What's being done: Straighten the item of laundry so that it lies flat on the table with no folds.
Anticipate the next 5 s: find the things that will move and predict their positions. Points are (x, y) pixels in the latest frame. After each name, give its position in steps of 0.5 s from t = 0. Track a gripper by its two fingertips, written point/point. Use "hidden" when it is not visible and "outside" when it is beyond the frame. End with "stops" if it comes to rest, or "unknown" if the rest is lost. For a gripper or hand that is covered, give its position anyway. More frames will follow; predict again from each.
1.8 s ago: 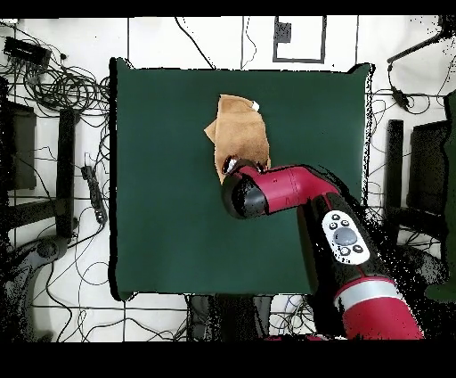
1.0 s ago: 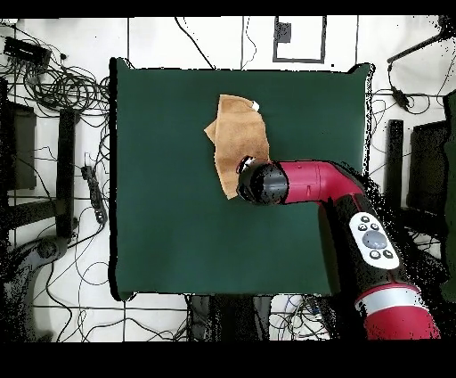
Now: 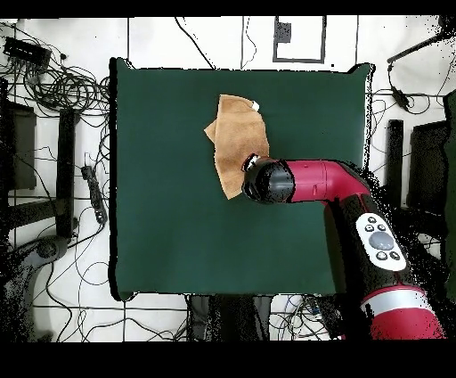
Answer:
gripper: (258, 163)/(270, 171) (258, 164)/(270, 171) (260, 164)/(272, 171) (261, 164)/(273, 172) (267, 166)/(279, 173) (270, 166)/(282, 173) (266, 167)/(278, 173) (265, 166)/(277, 173) (265, 166)/(277, 173) (265, 168)/(277, 174) (261, 175)/(273, 182)

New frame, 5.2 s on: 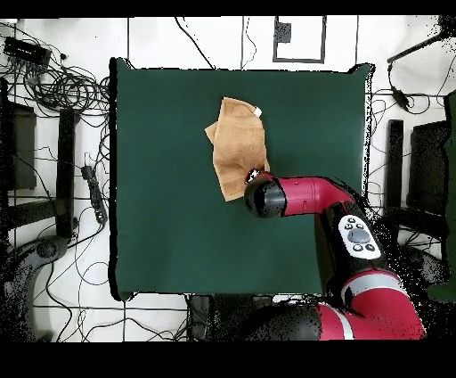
tan towel: (239, 148) (240, 149) (240, 149) (240, 149) (241, 149) (242, 150) (244, 153) (247, 156) stops
gripper: (260, 176)/(272, 182) (261, 176)/(270, 181) (263, 178)/(263, 178) (263, 178)/(263, 178) (265, 178)/(265, 178) (262, 177)/(273, 184) (266, 180)/(277, 187) (275, 183)/(275, 183) stops

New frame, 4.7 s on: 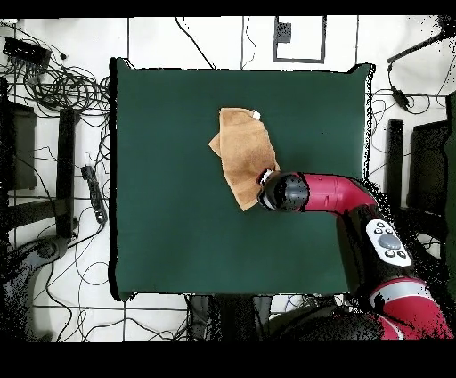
tan towel: (247, 156) (249, 156) (251, 156) (254, 157) (255, 159) (256, 164) (257, 171) (257, 175) (257, 175) (258, 172) (259, 170)
gripper: (274, 183)/(274, 183) (277, 182)/(277, 182) (283, 180)/(283, 180) (290, 178)/(290, 178) (287, 187)/(287, 187) (284, 196)/(284, 196) (279, 207)/(279, 207) (273, 216)/(273, 216) (271, 219)/(271, 219) (272, 215)/(272, 215) (276, 213)/(276, 213)

